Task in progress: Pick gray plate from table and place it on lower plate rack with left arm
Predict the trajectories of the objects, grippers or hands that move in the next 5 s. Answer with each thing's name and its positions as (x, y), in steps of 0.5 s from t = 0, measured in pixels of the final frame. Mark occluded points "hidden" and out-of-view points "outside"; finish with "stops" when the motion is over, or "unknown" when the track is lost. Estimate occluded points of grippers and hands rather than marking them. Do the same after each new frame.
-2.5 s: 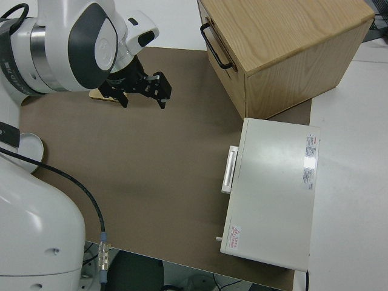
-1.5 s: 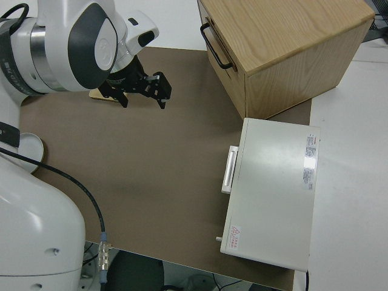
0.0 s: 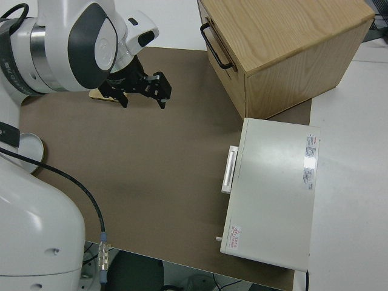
gray plate: (24, 155) (24, 155) (25, 156) (26, 157) (27, 158) (27, 158) (26, 157) (22, 152) (17, 147) hidden hidden

